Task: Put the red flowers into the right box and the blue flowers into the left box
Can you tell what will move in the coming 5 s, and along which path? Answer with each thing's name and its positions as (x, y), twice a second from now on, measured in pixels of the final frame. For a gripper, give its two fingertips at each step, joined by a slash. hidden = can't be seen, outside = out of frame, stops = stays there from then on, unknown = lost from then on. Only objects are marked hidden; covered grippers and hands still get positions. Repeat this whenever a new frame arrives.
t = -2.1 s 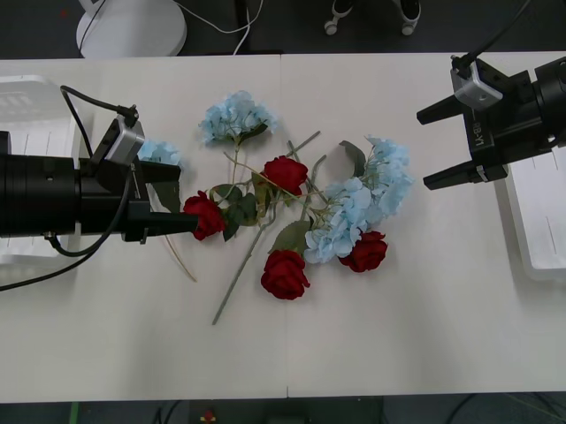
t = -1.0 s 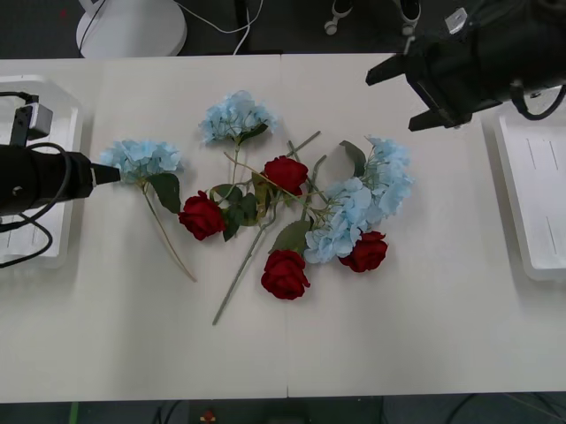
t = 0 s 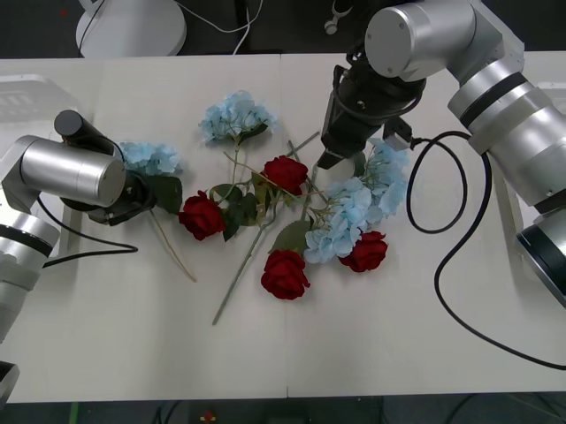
blue hydrangea: (150, 184) (142, 183) (78, 110) (2, 205) hidden (2, 165) stops
blue hydrangea: (367, 179) (367, 179) (369, 182) (369, 182) (369, 182) (393, 170) (388, 109) (333, 48) (227, 23) (178, 15) (174, 13)
robot's left gripper: (150, 201)/(126, 210) (143, 200)/(143, 200) (73, 126)/(72, 126) outside outside outside outside (46, 127)/(8, 134) (165, 166)/(131, 162) (223, 162)/(186, 148) (219, 124)/(180, 111)
robot's right gripper: (330, 119)/(321, 162) (343, 138)/(330, 176) (351, 158)/(340, 195) (350, 172)/(346, 189) (351, 180)/(351, 181) (384, 167)/(384, 167) (409, 108)/(409, 109) (355, 39)/(355, 39) outside outside (173, 11)/(173, 11)

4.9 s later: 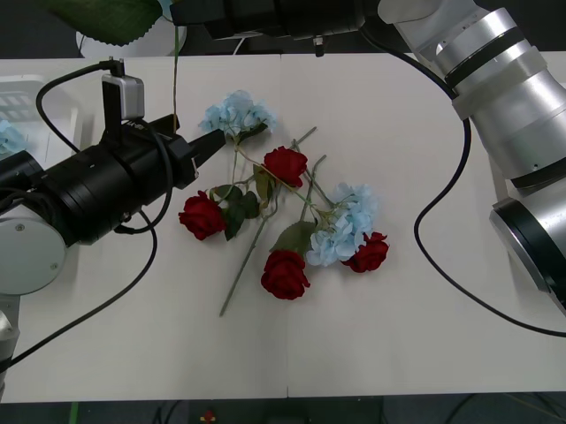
blue hydrangea: (174, 13) (175, 11) (175, 11) (109, 33) (42, 55) (12, 87) (6, 125) (5, 148) (24, 143) (32, 141) (43, 163)
robot's left gripper: (218, 135)/(179, 121) (211, 104)/(202, 102) (207, 103)/(206, 103) (163, 112)/(163, 112) (43, 133)/(43, 133) outside outside outside outside outside (100, 121)/(53, 129)
robot's right gripper: (172, 9)/(173, 10) (173, 14)/(174, 14) (169, 14)/(179, 15) (153, 14)/(196, 16) (208, 45)/(251, 62) (264, 50)/(294, 113) (305, 102)/(305, 157) (325, 163)/(320, 212) (326, 181)/(313, 224) (336, 186)/(324, 228) (339, 203)/(332, 238)

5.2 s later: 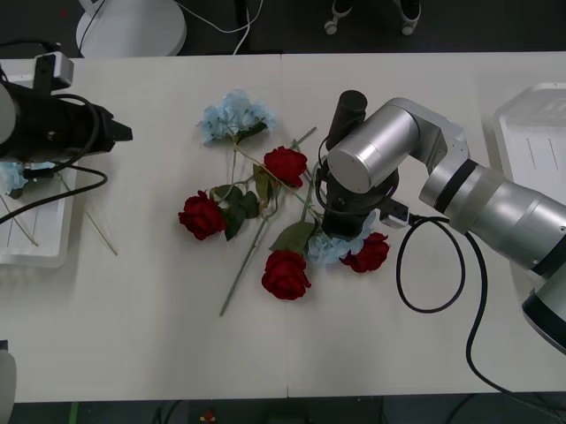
blue hydrangea: (325, 221) (342, 208) (358, 196) (371, 186) (369, 188) (368, 190) (368, 194) (378, 203) (390, 203) (396, 202) (400, 200)
blue hydrangea: (235, 133) (235, 133) (235, 133) (230, 129) (204, 106) (178, 84) (132, 76) (71, 102) (100, 111) (132, 126) (148, 144)
red rose with dark leaves: (230, 199) (230, 199) (231, 199) (227, 198) (208, 188) (189, 179) (151, 182) (99, 205) (121, 213) (148, 222) (163, 231)
red rose with bare stem: (352, 228) (367, 220) (383, 211) (395, 205) (395, 207) (394, 208) (396, 210) (411, 216) (426, 221) (433, 223) (434, 223)
robot's left gripper: (128, 135)/(86, 143) (208, 157)/(172, 159) (245, 158)/(210, 155) (250, 159)/(216, 155) (234, 155)/(234, 155) (223, 126)/(223, 126) (136, 109)/(135, 109) (60, 139)/(60, 139) (110, 147)/(110, 147) (143, 143)/(123, 148) (158, 150)/(113, 162)
robot's right gripper: (337, 209)/(332, 234) (335, 218)/(333, 230) (354, 200)/(355, 202) (384, 162)/(401, 180) (350, 151)/(387, 183) (329, 172)/(371, 197) (332, 185)/(373, 207) (335, 200)/(378, 218) (360, 207)/(369, 211) (377, 185)/(377, 185) (382, 182)/(401, 184)

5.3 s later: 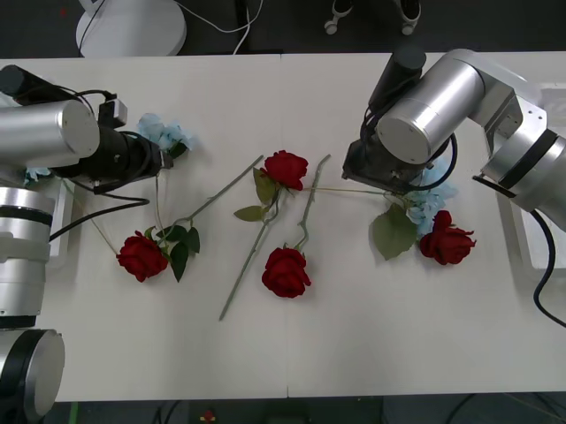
blue hydrangea: (402, 200) (402, 200) (406, 200) (407, 200) (409, 196) (410, 191) (411, 187) (411, 187) (411, 187) (411, 187) (415, 193)
blue hydrangea: (157, 155) (157, 155) (168, 154) (172, 143) (155, 113) (77, 88) (5, 75) hidden hidden hidden hidden
robot's left gripper: (170, 163)/(128, 174) (184, 174)/(149, 179) (173, 175)/(173, 175) (180, 164)/(180, 164) (169, 125)/(168, 125) (87, 113)/(87, 114) outside outside outside outside outside
robot's right gripper: (346, 174)/(389, 188) (344, 183)/(384, 209) (365, 192)/(404, 219) (373, 196)/(407, 220) (391, 206)/(393, 208) (387, 179)/(388, 179) (385, 176)/(400, 177) (358, 159)/(385, 201) (363, 168)/(377, 211) (363, 174)/(375, 215) (375, 194)/(377, 200)

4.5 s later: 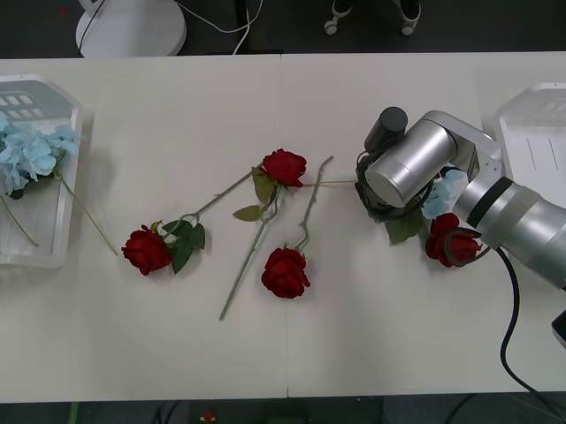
blue hydrangea: (411, 187) (415, 193) (413, 172) (380, 89) (319, 40) (264, 37) (232, 31) (220, 31) (219, 33) (217, 31) (186, 30)
robot's left gripper: outside outside (22, 103)/outside (147, 150)/(112, 166) (197, 167)/(160, 183) (158, 167)/(119, 171) (181, 180)/(144, 173) (249, 182)/(207, 168) (256, 154)/(231, 146) (246, 150)/(246, 150) (224, 144)/(224, 144)
robot's right gripper: (363, 174)/(375, 215) (375, 194)/(377, 200) (375, 190)/(376, 191) (377, 117)/(377, 118) (310, 68)/(310, 68) (254, 67)/(255, 67) (223, 69)/(223, 69) (211, 70)/(211, 70) (210, 70)/(210, 70) (204, 71)/(213, 70) (188, 71)/(224, 68)

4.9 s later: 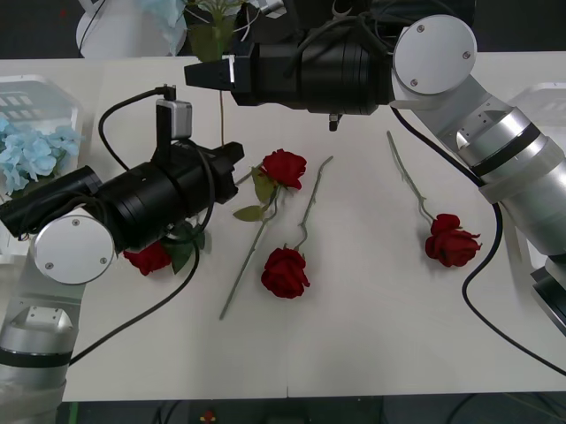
blue hydrangea: (211, 32) (84, 22) (3, 35) hidden hidden hidden (25, 139) stops
robot's left gripper: (240, 148)/(240, 148) (126, 127)/(125, 127) (20, 135)/(19, 135) outside outside outside outside (24, 156)/outside (113, 168)/(68, 175) (159, 202)/(125, 186) (184, 224)/(161, 202)
robot's right gripper: (187, 71)/(223, 68) (231, 65)/(267, 85) (317, 60)/(340, 109) (389, 89)/(377, 137) (425, 133)/(400, 169) (454, 176)/(425, 205) (442, 183)/(414, 211) (440, 191)/(412, 220) (439, 193)/(412, 222) (435, 198)/(415, 219) (425, 211)/(425, 211)

